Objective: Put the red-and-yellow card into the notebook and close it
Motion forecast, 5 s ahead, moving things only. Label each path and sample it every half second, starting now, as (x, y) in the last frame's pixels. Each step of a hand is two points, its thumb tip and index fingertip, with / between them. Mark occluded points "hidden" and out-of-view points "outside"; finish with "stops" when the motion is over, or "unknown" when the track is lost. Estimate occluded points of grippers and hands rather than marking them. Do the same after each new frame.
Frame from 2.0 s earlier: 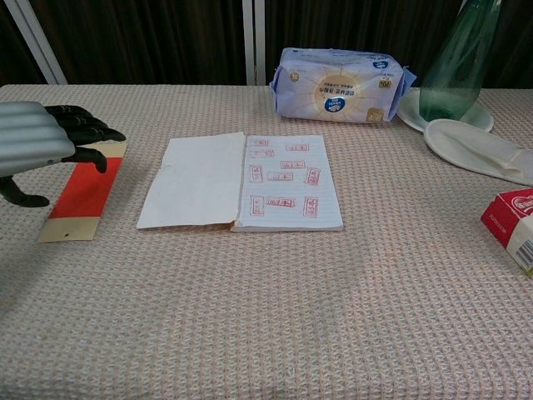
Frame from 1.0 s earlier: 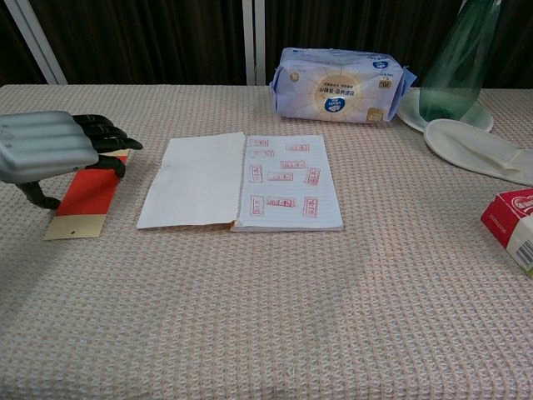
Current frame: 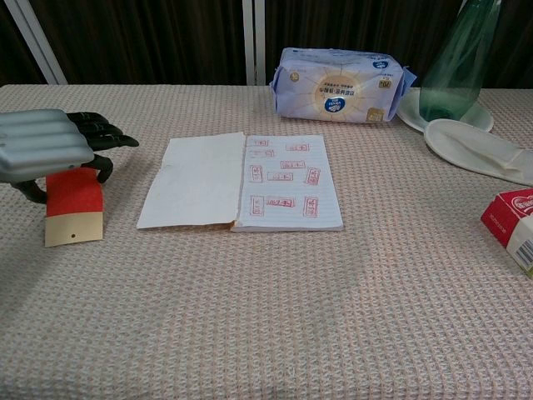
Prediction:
red-and-yellow card: (77, 181) (95, 165) (184, 152) (269, 153) (290, 162) (282, 166) (277, 177) (270, 175) (270, 175) (272, 179) (272, 179)
left robot hand: (47, 200)/(100, 182) (71, 183)/(122, 164) (163, 170)/(209, 150) (250, 168)/(289, 150) (272, 175)/(306, 160) (263, 179)/(301, 164) (257, 185)/(299, 168) (248, 179)/(291, 161) (248, 177)/(297, 153) (234, 173)/(286, 142) (256, 155)/(296, 137)

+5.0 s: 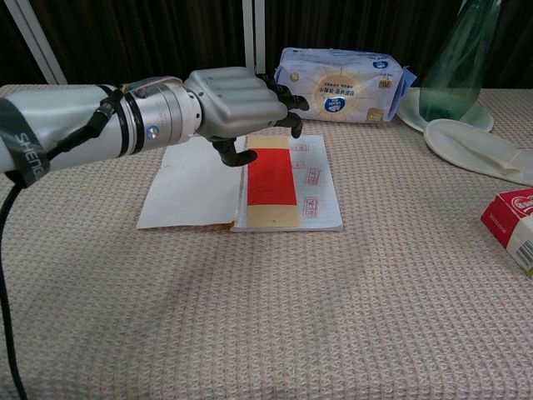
red-and-yellow card: (272, 179) (271, 179) (266, 179) (253, 177) (253, 177) (252, 177) (246, 177) (246, 177) (246, 177) (243, 174) (245, 172)
notebook with yellow and cream cover: (242, 182) (242, 182) (241, 182) (233, 181) (233, 181) (232, 181) (225, 181) (225, 181) (225, 181) (223, 177) (225, 174)
left robot hand: (256, 155)/(296, 137) (280, 173)/(301, 173) (272, 178)/(288, 178) (263, 177)/(276, 178) (267, 172)/(279, 173) (273, 166)/(286, 167) (247, 171)/(266, 165) (204, 197)/(250, 160) (184, 221)/(235, 173) (175, 223)/(220, 174) (172, 218)/(213, 165)

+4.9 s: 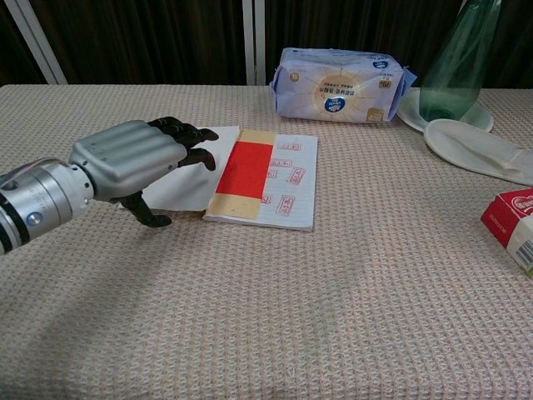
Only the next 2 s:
notebook with yellow and cream cover: (224, 174) (227, 172) (245, 168) (264, 172) (266, 177)
left robot hand: (170, 221)/(212, 169) (178, 205)/(215, 150) (199, 164)/(237, 96) (236, 155)/(275, 83) (251, 168)/(287, 102)

